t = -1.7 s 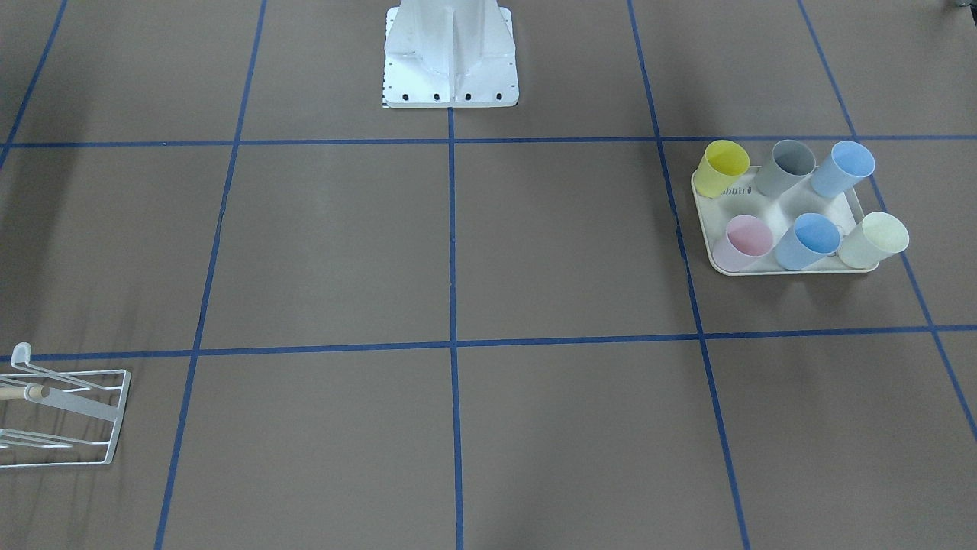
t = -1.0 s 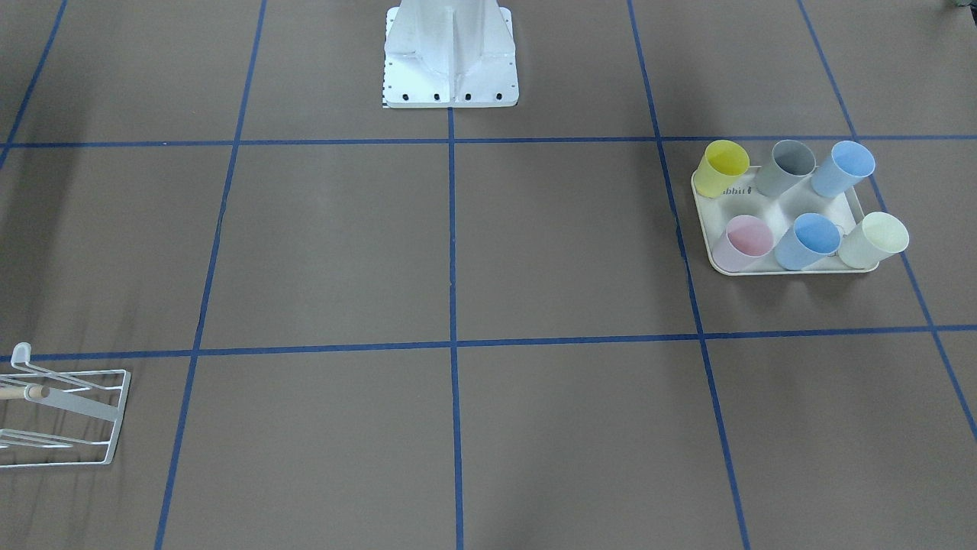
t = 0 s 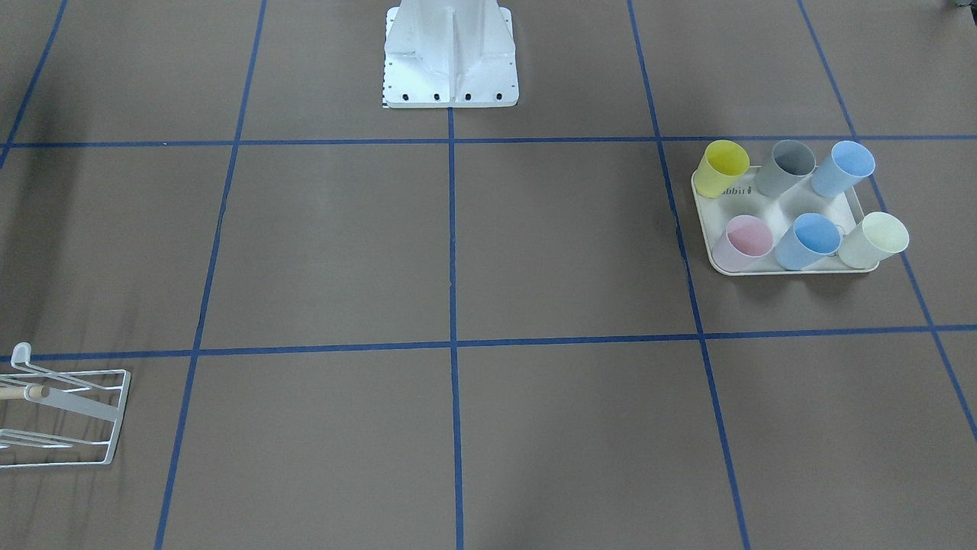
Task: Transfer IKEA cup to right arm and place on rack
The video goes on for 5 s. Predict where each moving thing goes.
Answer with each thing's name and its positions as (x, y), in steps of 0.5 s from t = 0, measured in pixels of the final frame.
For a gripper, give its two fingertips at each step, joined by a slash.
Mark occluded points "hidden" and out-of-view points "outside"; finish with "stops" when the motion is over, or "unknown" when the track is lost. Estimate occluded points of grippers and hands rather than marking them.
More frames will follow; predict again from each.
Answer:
white cup: (873, 240) (873, 240) (873, 240) (873, 240) (873, 240) (873, 240) (872, 240) (868, 239) (889, 240) (900, 236) (807, 203)
robot's left gripper: outside outside outside outside/(940, 202) (969, 237)/(908, 217) (950, 259)/(895, 239) (922, 261)/(885, 246) (896, 251)/(894, 249) (895, 243)/(893, 243) (963, 247)/(961, 246) (946, 201)/(944, 200)
robot's right gripper: outside outside outside (35, 202)/outside (59, 203)/outside (60, 203)/outside (59, 203)/outside (59, 202)/outside (63, 204)/(1, 221) (80, 205)/(18, 232) (100, 200)/(41, 241)

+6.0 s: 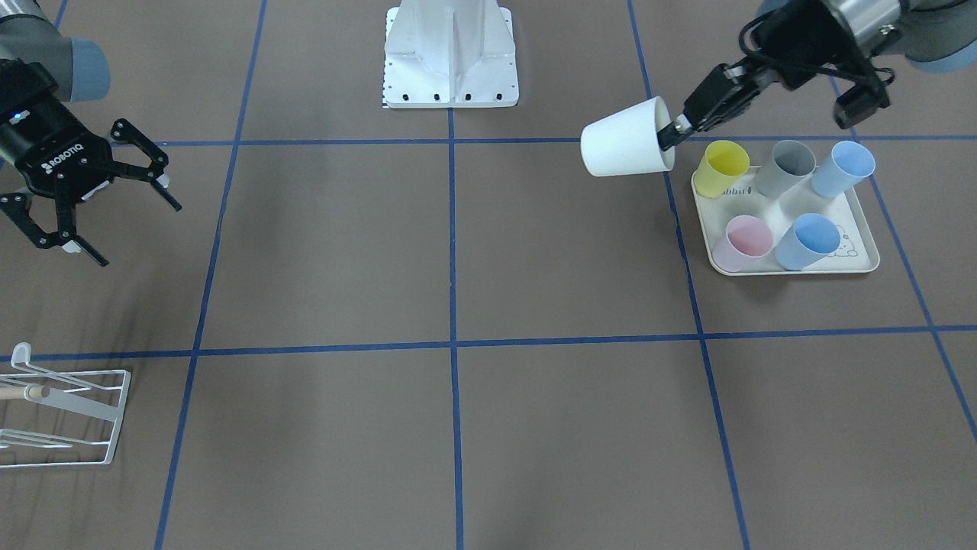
white cup: (627, 139) (509, 157) (491, 168) (484, 166) (475, 159) (465, 149) (456, 140) stops
robot's left gripper: (658, 145)/(657, 144) (536, 154)/(535, 154) (520, 167)/(519, 167) (515, 162)/(514, 163) (503, 153)/(502, 153) (489, 140)/(489, 141) (483, 135)/(483, 136) stops
robot's right gripper: (182, 214)/(115, 263) (297, 204)/(237, 250) (378, 175)/(337, 213) (416, 159)/(382, 193) (446, 144)/(414, 176) (449, 142)/(418, 174) (450, 141)/(419, 173) (450, 148)/(426, 173) (449, 147)/(425, 173) (451, 143)/(424, 171) (452, 138)/(423, 169)

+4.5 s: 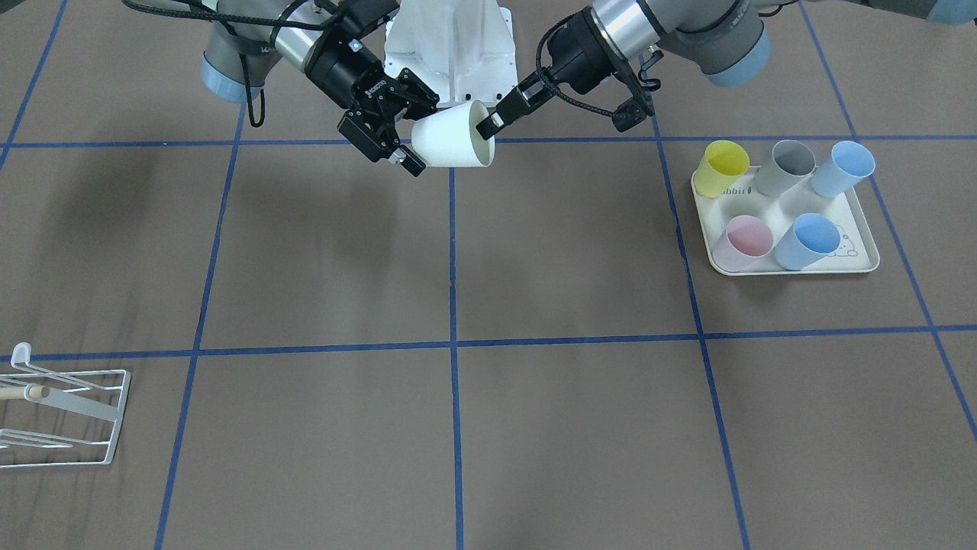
white cup: (453, 136) (453, 137) (453, 137) (452, 137) (450, 136) (449, 137) (448, 137) (433, 138) (413, 139) (341, 172) (211, 240)
robot's left gripper: (483, 134)/(482, 134) (483, 134)/(482, 135) (483, 135)/(483, 135) (480, 132)/(480, 132) (479, 131)/(478, 131) (478, 131)/(478, 131) (480, 121)/(476, 123) (495, 107)/(474, 111) (544, 117)/(520, 118) (587, 136)/(559, 132) (615, 150)/(584, 143)
robot's right gripper: (451, 142)/(423, 171) (452, 137)/(423, 168) (448, 146)/(423, 170) (446, 150)/(421, 172) (450, 142)/(421, 168) (447, 147)/(421, 170) (443, 151)/(417, 173) (438, 152)/(412, 174) (411, 142)/(383, 162) (369, 180)/(333, 200) (260, 248)/(210, 266)

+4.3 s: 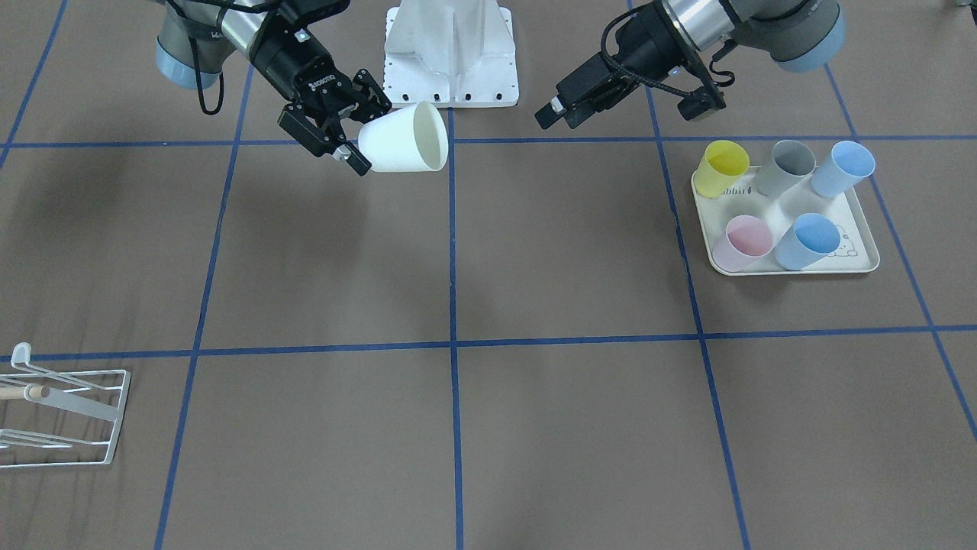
white cup: (403, 139) (273, 207) (144, 276) (35, 333) hidden hidden hidden hidden hidden hidden hidden
robot's left gripper: (567, 124)/(540, 122) (607, 147)/(577, 141) (616, 150)/(585, 142) (614, 149)/(582, 141) stops
robot's right gripper: (396, 153)/(365, 174) (321, 217)/(278, 236) (178, 279)/(120, 299) outside outside outside outside outside outside outside outside

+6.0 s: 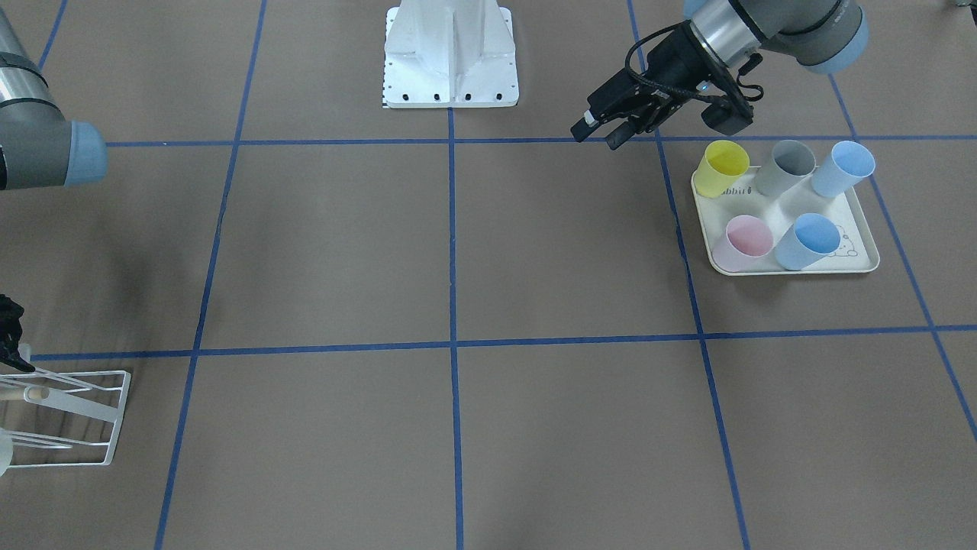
robot's left gripper: (607, 146)/(576, 137) (609, 145)/(577, 135) (640, 149)/(603, 131) (745, 175)/(696, 154) (805, 187)/(747, 163) (786, 186)/(731, 159) (779, 196)/(724, 165) (832, 228)/(774, 203) (867, 248)/(813, 227) (885, 251)/(830, 233) (867, 255)/(838, 246)
robot's right gripper: outside outside outside outside (31, 291)/outside (37, 286)/outside (58, 274)/outside (89, 254)/(0, 293) (102, 250)/(16, 288) stops

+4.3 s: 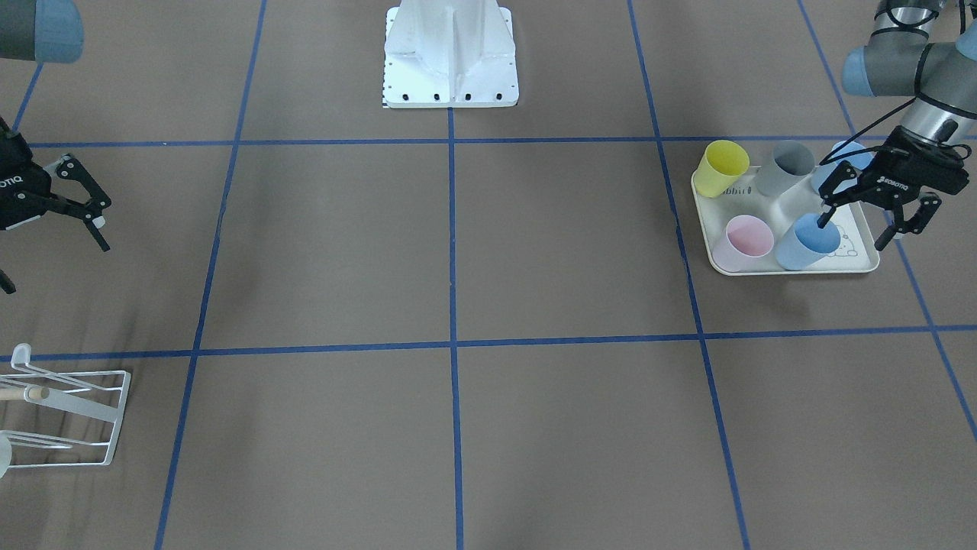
blue cup: (808, 241) (808, 241) (808, 241) (808, 241) (808, 241) (806, 241) (804, 237) (807, 224) (822, 194) (731, 166) (625, 142)
robot's left gripper: (876, 249)/(822, 228) (876, 255)/(838, 242) (864, 254)/(836, 245) (861, 254)/(833, 244) (857, 255)/(831, 245) (845, 253)/(824, 245) (832, 249)/(831, 248) (839, 235)/(838, 235) (859, 204)/(858, 203) (784, 146)/(783, 146) (665, 133)/(664, 133)
robot's right gripper: (103, 250)/(17, 288) (104, 251)/(19, 289) (104, 252)/(19, 290) (104, 253)/(20, 291) (104, 254)/(19, 291) (104, 256)/(19, 293) (104, 255)/(20, 293) (113, 254)/(29, 293) (172, 239)/(97, 284) (253, 225)/(184, 270) (396, 184)/(343, 227)

